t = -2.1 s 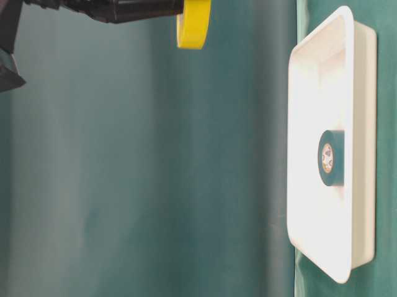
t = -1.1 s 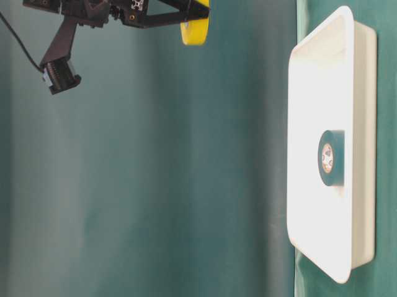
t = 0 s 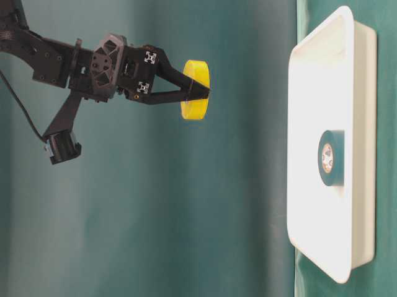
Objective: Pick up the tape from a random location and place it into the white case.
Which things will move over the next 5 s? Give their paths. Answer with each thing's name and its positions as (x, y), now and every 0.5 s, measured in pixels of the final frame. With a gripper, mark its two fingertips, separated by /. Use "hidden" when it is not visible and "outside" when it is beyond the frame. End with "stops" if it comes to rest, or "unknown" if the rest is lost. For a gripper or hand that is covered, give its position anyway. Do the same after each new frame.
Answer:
yellow tape roll: (195, 90) (219, 89) (243, 89) (284, 89) (324, 87) (330, 85) (334, 84) stops
right gripper: (210, 92)/(207, 90) (236, 92)/(232, 90) (261, 92)/(258, 90) (303, 91)/(300, 89) (346, 89)/(342, 88) (352, 90)/(349, 87) (329, 89)/(325, 86) (276, 83)/(272, 83) (242, 76)/(237, 80) (218, 70)/(209, 77) (199, 50)/(183, 61)

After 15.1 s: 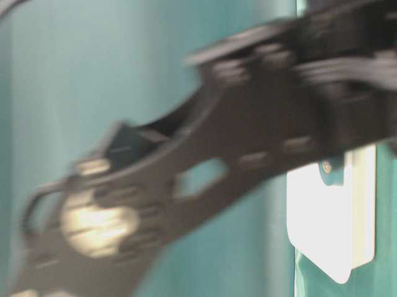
red tape roll: hidden (381, 31) (234, 23) (41, 12) (12, 12) (20, 20) (40, 30) (94, 49) (138, 92) (151, 132) (164, 172)
left gripper: outside outside outside outside outside outside outside (112, 39)/(115, 46) (145, 93)/(147, 97) (157, 132)/(159, 135) (169, 170)/(171, 173)

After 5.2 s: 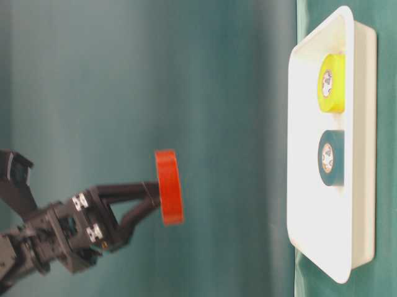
red tape roll: (169, 187) (171, 203) (190, 203) (254, 203) (289, 211) (308, 215) (315, 214) (342, 212) (347, 213) stops
left gripper: (174, 185)/(176, 187) (175, 201)/(177, 203) (194, 202)/(196, 204) (259, 202)/(260, 204) (294, 210)/(295, 211) (313, 213)/(314, 215) (312, 213)/(312, 213) (312, 215)/(307, 209) (307, 213)/(301, 207) (279, 210)/(273, 203) (272, 204)/(266, 198)

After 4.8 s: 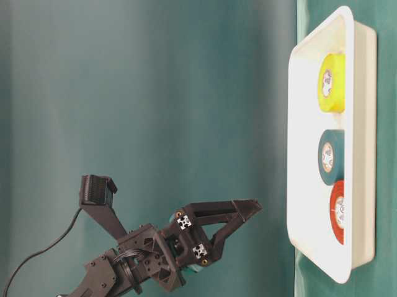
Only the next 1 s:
left gripper: (262, 208)/(257, 202) (278, 200)/(271, 193) (283, 194)/(275, 184)

